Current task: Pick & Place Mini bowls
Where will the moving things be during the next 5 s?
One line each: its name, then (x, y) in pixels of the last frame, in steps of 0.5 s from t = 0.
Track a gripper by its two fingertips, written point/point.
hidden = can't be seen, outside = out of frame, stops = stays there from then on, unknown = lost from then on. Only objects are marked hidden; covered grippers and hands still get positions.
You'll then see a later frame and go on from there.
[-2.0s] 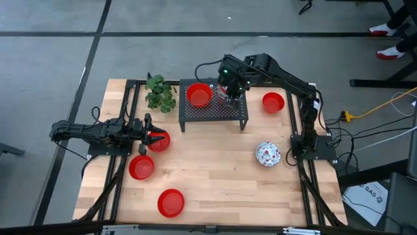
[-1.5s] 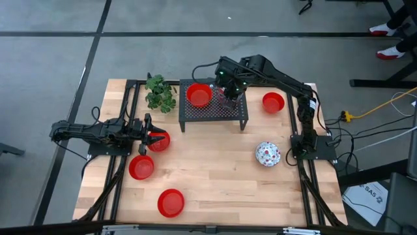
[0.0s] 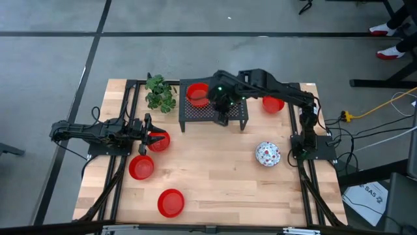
robot's right gripper: (212, 108)/(212, 106) (194, 120)/(194, 118) (203, 132)/(204, 129) (209, 144)/(210, 141) (201, 147)/(202, 145) (212, 151)/(214, 142) (216, 153)/(218, 143) (231, 165)/(233, 157) (254, 165)/(259, 159) (256, 167)/(262, 161) (258, 167)/(263, 162)

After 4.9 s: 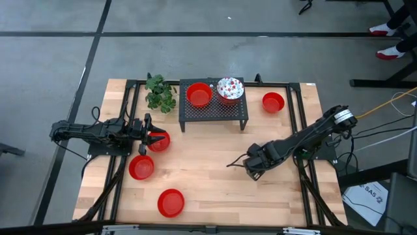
white floral patterned bowl: hidden hidden hidden hidden (262, 103) (248, 76) (235, 80) (232, 81) stops
robot's right gripper: (257, 169)/(262, 163) (260, 165)/(263, 163) (256, 162)/(256, 162) (256, 146)/(257, 146) (252, 114)/(252, 113) (241, 87)/(241, 87) (231, 92)/(231, 91) (230, 94)/(230, 94) stops

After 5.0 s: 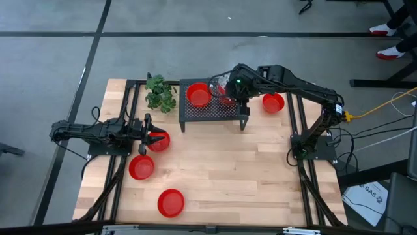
robot's right gripper: (231, 96)/(231, 94) (231, 97)/(231, 91) (227, 97)/(228, 89) (220, 102)/(219, 94) (221, 118)/(219, 110) (213, 118)/(211, 110) (208, 116)/(207, 108) (239, 123)/(238, 116) (260, 112)/(263, 106) (266, 114)/(270, 108) (265, 116)/(269, 111)

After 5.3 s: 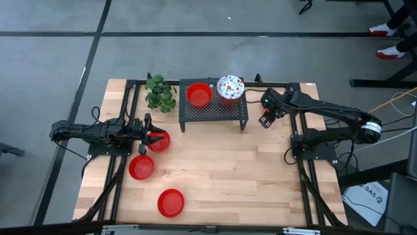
robot's right gripper: (266, 115)/(270, 111) (268, 111)/(273, 108) (265, 109)/(270, 106) (267, 114)/(272, 111) (269, 111)/(273, 108) (267, 109)/(270, 105) (268, 108)/(270, 105) (269, 110)/(271, 107) (270, 109)/(270, 108) (268, 105)/(269, 104) (266, 105)/(274, 98)

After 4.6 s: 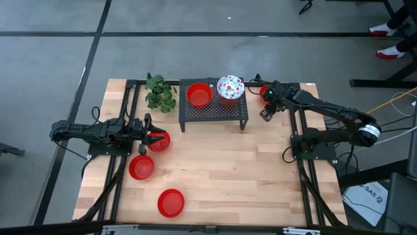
red mini bowl: (270, 95) (270, 97) (270, 97) (275, 103) (282, 101) (286, 88) (285, 85) (271, 89) (242, 92) (224, 108) (213, 127)
robot's left gripper: (166, 132)/(165, 137) (166, 132)/(165, 137) (166, 132)/(165, 137) (166, 132)/(165, 137) (166, 132)/(165, 137) (166, 132)/(165, 137) (166, 134)/(165, 140) (165, 133)/(164, 139) (153, 122)/(149, 126) (157, 121)/(153, 123) (177, 120)/(172, 125)
robot's right gripper: (267, 106)/(269, 103) (266, 107)/(273, 99) (264, 108)/(270, 102) (268, 109)/(269, 109) (273, 106)/(274, 106) (280, 89)/(280, 89) (283, 89)/(283, 89) (279, 95)/(279, 95) (254, 97)/(254, 97) (231, 113)/(231, 113) (228, 134)/(228, 134)

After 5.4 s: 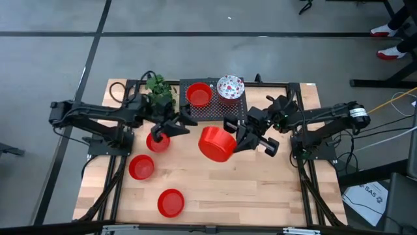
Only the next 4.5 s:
red mini bowl: (217, 144) (223, 153) (225, 155) (225, 157) (222, 157) (217, 164) (212, 170) (205, 175) (197, 161) (194, 142)
robot's left gripper: (197, 124)/(190, 131) (213, 135)/(203, 143) (210, 147)/(203, 152) (206, 149)/(205, 150) (205, 150)/(205, 150) (200, 160)/(200, 160) (200, 168)/(200, 168) (197, 172)/(197, 172) (192, 165)/(192, 165) (189, 150)/(189, 150)
robot's right gripper: (234, 149)/(234, 149) (242, 158)/(242, 158) (245, 159)/(245, 159) (244, 160)/(244, 160) (239, 158)/(230, 153) (234, 163)/(222, 157) (225, 165)/(218, 159) (225, 166)/(220, 160) (223, 161)/(222, 154) (227, 161)/(227, 154)

